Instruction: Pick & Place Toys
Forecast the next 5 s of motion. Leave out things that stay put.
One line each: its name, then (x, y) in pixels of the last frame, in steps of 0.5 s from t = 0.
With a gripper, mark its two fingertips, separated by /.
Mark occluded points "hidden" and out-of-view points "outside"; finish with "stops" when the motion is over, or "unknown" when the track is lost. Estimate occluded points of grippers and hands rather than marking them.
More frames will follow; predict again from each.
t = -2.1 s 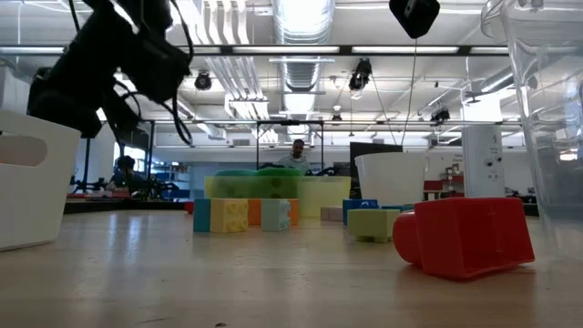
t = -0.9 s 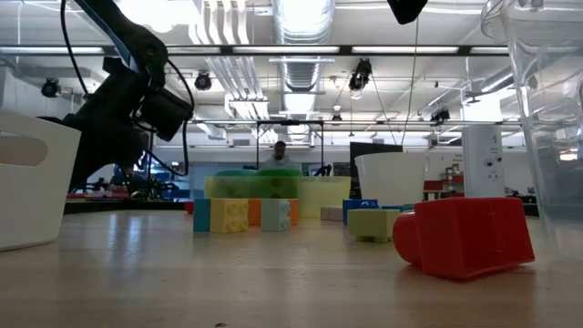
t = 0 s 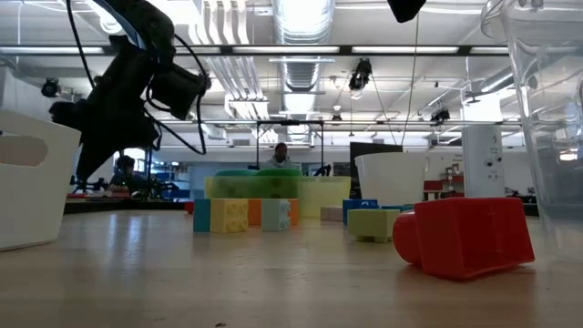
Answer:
robot's left gripper: (53, 168)/(77, 178) (51, 171)/(55, 175) (31, 179)/(17, 187) (40, 197)/(26, 201) (35, 199)/(24, 204) (18, 205)/(10, 206) (16, 205)/(10, 205) (9, 205)/(2, 206) (6, 208)/outside (5, 209)/(2, 209) (31, 188)/(32, 189)

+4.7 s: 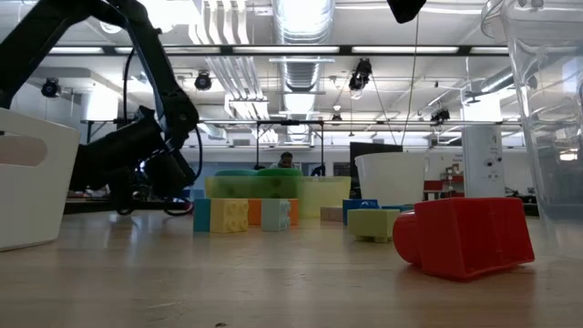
robot's left gripper: (11, 200)/(9, 202) (40, 178)/(45, 179) (43, 151)/(47, 151) (3, 119)/outside outside outside outside outside outside outside outside

